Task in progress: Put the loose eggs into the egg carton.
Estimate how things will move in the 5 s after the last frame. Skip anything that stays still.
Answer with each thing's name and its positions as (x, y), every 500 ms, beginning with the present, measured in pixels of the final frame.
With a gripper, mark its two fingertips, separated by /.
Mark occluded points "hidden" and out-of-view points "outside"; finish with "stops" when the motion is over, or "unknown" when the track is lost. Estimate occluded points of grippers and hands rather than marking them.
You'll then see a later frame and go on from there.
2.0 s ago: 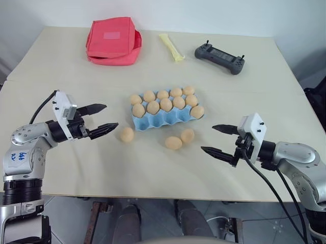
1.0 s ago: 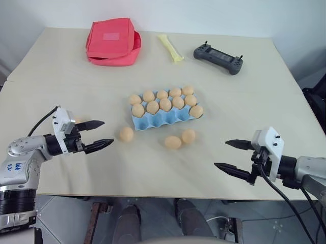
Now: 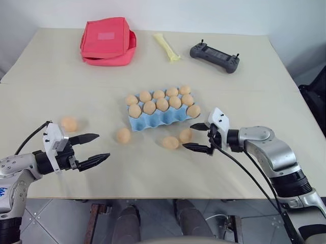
brown egg: (186, 136) (185, 135) (182, 129) (179, 121) (176, 113) (177, 114) (177, 114) (177, 114) (176, 114) stops
brown egg: (171, 143) (169, 142) (169, 143) (168, 143) (167, 143) (167, 142) (168, 142) (169, 142) (169, 141) (168, 126) (164, 122)
brown egg: (124, 136) (123, 136) (122, 136) (120, 137) (119, 137) (120, 136) (121, 136) (121, 137) (120, 137) (119, 137) (118, 138)
brown egg: (69, 124) (67, 125) hidden hidden hidden (65, 127) (65, 126) (65, 126) (64, 127) (62, 127) (60, 128)
left gripper: (100, 135)/(111, 154) (99, 133)/(112, 152) (100, 130)/(113, 149) (101, 128)/(114, 146) (102, 125)/(115, 143) (96, 129)/(108, 146) (91, 132)/(104, 148) (89, 131)/(103, 148) (87, 130)/(102, 147) (86, 127)/(102, 144) (82, 125)/(100, 140)
right gripper: (190, 127)/(182, 145) (182, 129)/(178, 141) (181, 119)/(175, 133) (178, 108)/(170, 123) (176, 96)/(166, 113) (207, 132)/(201, 151) (204, 143)/(200, 160) (184, 140)/(181, 155) (164, 138)/(163, 149) (164, 116)/(162, 129) (169, 104)/(164, 122)

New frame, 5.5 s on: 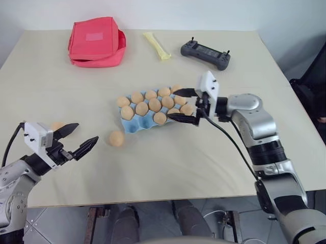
brown egg: (174, 114) (173, 114) (174, 114) (176, 114) (179, 114) stops
brown egg: (160, 118) (160, 118) (160, 118) (162, 118) (165, 118) stops
brown egg: (117, 138) (116, 138) (117, 138) (118, 136) (107, 117) (141, 109) (150, 112) (152, 120) stops
brown egg: (58, 129) (58, 130) (60, 130) (63, 128) hidden (69, 122) stops
left gripper: (79, 124)/(99, 136) (85, 128)/(105, 140) (103, 130)/(121, 142) (113, 130)/(127, 140) (105, 114)/(118, 123) (138, 105)/(148, 116) (134, 99)/(146, 112) (113, 93)/(128, 109) (51, 138)/(75, 143) (38, 127)/(64, 131) (65, 117)/(86, 122)
right gripper: (173, 93)/(167, 115) (184, 102)/(180, 124) (189, 108)/(186, 131) (190, 108)/(186, 131) (193, 109)/(188, 131) (197, 112)/(192, 134) (199, 111)/(194, 134) (198, 111)/(194, 134) (191, 113)/(190, 136) (186, 110)/(186, 133) (189, 110)/(187, 133)

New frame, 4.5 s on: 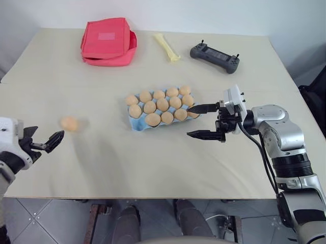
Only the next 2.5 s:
brown egg: (69, 124) (68, 124) (97, 121) (127, 118) (135, 118) (138, 120)
left gripper: (38, 127)/(64, 131) (65, 117)/(86, 122) (95, 115)/(112, 122) (124, 112)/(139, 122) (122, 111)/(136, 123) (106, 109)/(120, 125)
right gripper: (186, 110)/(186, 133) (189, 110)/(187, 133) (191, 110)/(189, 133) (194, 111)/(191, 134) (198, 111)/(194, 134) (204, 111)/(199, 134)

